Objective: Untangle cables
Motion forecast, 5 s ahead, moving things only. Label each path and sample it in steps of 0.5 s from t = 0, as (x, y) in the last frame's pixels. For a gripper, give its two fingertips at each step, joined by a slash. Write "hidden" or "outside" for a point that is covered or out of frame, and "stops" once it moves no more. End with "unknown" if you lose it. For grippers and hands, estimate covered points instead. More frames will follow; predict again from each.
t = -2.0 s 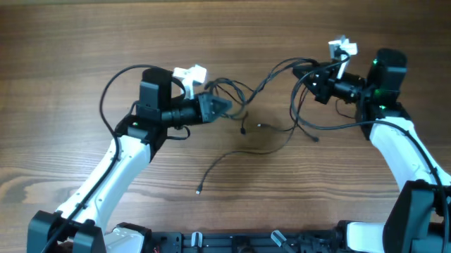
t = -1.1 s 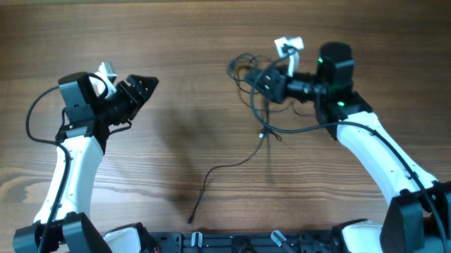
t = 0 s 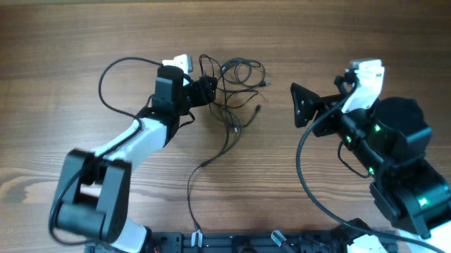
thin black cable: (224, 91) (215, 91) (192, 88) (185, 81) (158, 81) (153, 76) (168, 72) (207, 73) (293, 68) (295, 70) (324, 66)
black USB cable: (241, 88) (235, 93) (221, 107) (228, 102) (236, 104) (241, 105) (240, 106) (243, 107) (252, 107) (253, 107) (303, 113)
long black cable: (220, 134) (217, 134) (211, 127) (228, 109) (266, 111) (285, 112) (285, 112) (285, 112) (285, 112) (285, 112) (295, 121)
robot's left gripper: (199, 83)/(216, 80) (185, 78)/(185, 78) (184, 73)/(184, 73) (107, 40)/(107, 40) (33, 55)/(33, 54) (99, 40)/(99, 40) (123, 58)/(123, 58) (150, 68)/(150, 70) (243, 87)/(258, 83) (262, 129)/(264, 129) (241, 129)/(259, 125)
robot's right gripper: (293, 85)/(335, 79) (266, 84)/(301, 84) (199, 100)/(220, 87) (302, 76)/(302, 76) (373, 103)/(373, 104) (263, 75)/(284, 57) (188, 87)/(200, 61) (225, 44)/(225, 44) (303, 27)/(303, 27) (310, 35)/(310, 35) outside

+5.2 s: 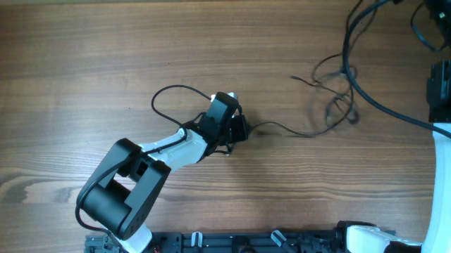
thin black cable: (338, 63) (245, 77) hidden (433, 131) (447, 98) (446, 88) (446, 84) stops
black USB cable: (328, 116) (326, 118) (333, 109) (333, 109) (333, 109) (333, 109) (308, 114) (269, 121) (269, 123) (269, 125) (271, 131)
long black cable: (300, 125) (321, 119) (328, 118) (328, 118) (328, 118) (328, 118) (302, 121) (261, 125) (255, 126) (249, 126) (240, 126)
robot's left gripper: (246, 129)/(250, 128) (218, 100)/(227, 96) (200, 115)/(226, 104) (200, 115)/(226, 104) (200, 115)/(226, 104) (200, 115)/(226, 104) (199, 116)/(226, 104) (179, 108)/(195, 92) (208, 121)/(227, 113) (232, 128)/(233, 128) (211, 122)/(211, 122)
robot's right gripper: outside (224, 20)/(224, 20) outside outside outside outside (353, 108)/(367, 118) (259, 121)/(263, 122) (273, 98)/(305, 87) (272, 105)/(302, 91) (273, 116)/(284, 111)

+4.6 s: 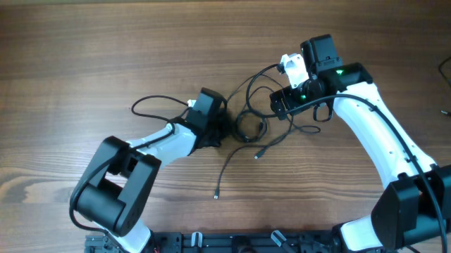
black USB cable: (269, 125) (271, 132) (308, 35) (392, 49) (372, 42) stops
long black cable: (249, 126) (239, 126) (232, 132) (192, 135) (210, 128) (253, 130) (248, 127) (231, 130) (316, 124) (416, 124) (374, 91)
robot's left gripper: (230, 126)/(230, 126) (209, 122)/(209, 122) (185, 141)/(185, 141) (136, 146)/(136, 146) (174, 128)/(174, 128) (206, 126)/(231, 112) (162, 129)/(187, 108) (161, 134)/(186, 114) stops
robot's right gripper: (273, 107)/(302, 93) (271, 119)/(286, 112) outside outside (392, 21)/(405, 22) (341, 25)/(371, 41) (259, 129)/(288, 143) (252, 141)/(252, 141) (402, 134)/(402, 134) outside (345, 20)/(345, 20)

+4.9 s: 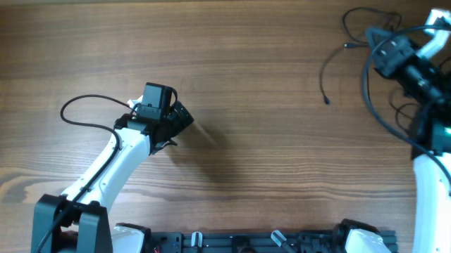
long black cable: (373, 88) (375, 113) (363, 116) (359, 119) (369, 117) (377, 115) stops
robot's left gripper: (159, 137)/(185, 117) (160, 137)/(185, 117) (159, 137)/(185, 117) (159, 137)/(185, 117) (159, 137)/(185, 117) (159, 137)/(185, 117) (159, 137)/(185, 117) (159, 137)/(185, 117) (159, 137)/(185, 117) (159, 137)/(185, 117) (148, 130)/(175, 108)
robot's right gripper: (362, 26)/(362, 26) (405, 64)/(406, 65) (371, 106)/(371, 106) (373, 43)/(374, 77) (362, 103)/(389, 127) (342, 117)/(370, 136) (344, 137)/(380, 144) (332, 134)/(374, 122) (326, 128)/(363, 125) (331, 127)/(367, 129) (331, 127)/(367, 129)

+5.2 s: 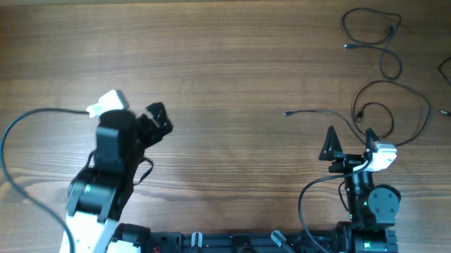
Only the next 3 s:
robot's left gripper: (129, 123)/(161, 105) (123, 135)/(156, 131) (128, 136)/(165, 141) stops

